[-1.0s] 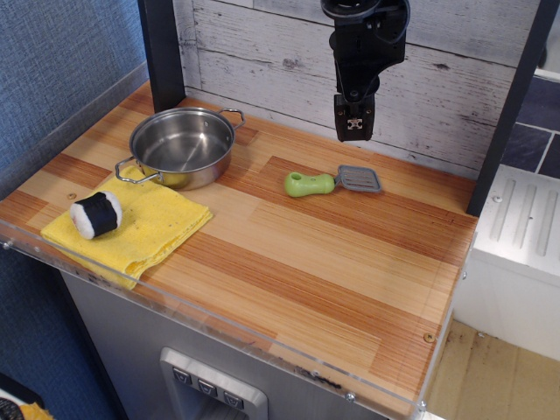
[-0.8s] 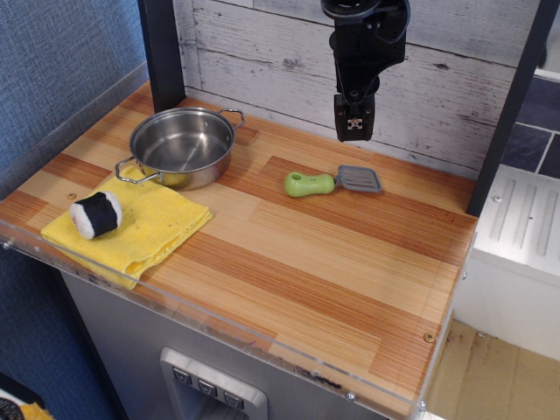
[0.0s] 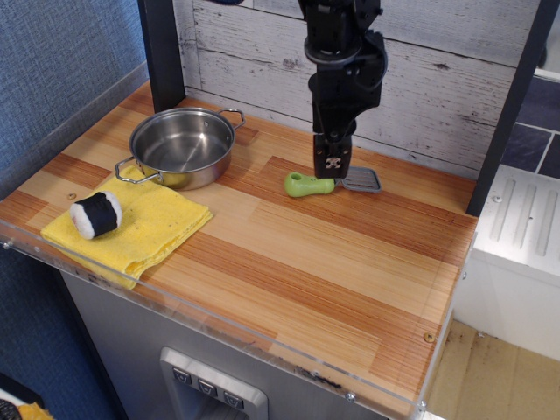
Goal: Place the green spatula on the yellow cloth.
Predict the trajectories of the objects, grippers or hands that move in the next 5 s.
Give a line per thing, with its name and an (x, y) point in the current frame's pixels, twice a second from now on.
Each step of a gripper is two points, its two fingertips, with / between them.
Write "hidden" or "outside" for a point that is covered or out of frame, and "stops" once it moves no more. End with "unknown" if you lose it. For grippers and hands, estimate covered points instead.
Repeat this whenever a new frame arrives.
green-handled spatula with grey blade: (333, 182) (333, 182) (333, 182) (333, 177) (327, 161) (284, 168) (186, 202) (138, 208) (130, 209) (141, 219) (152, 229)
black robot gripper: (331, 178)/(333, 138) (307, 199)/(308, 159) (297, 208)/(299, 170) (297, 200)/(296, 178) (290, 189)/(287, 166) (246, 203)/(239, 179) (152, 242)/(136, 217) (108, 250)/(86, 224) (101, 250)/(79, 224) (118, 259)/(94, 232) (135, 268)/(109, 241)

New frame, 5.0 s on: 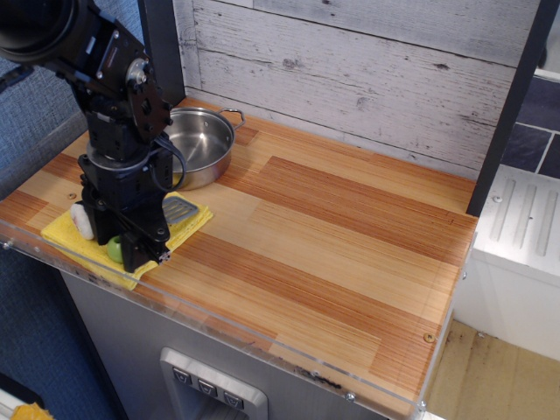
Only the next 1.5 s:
black robot gripper: (135, 268)/(109, 241) (141, 271)/(103, 233) (156, 223)/(115, 178) (162, 191)/(122, 143)

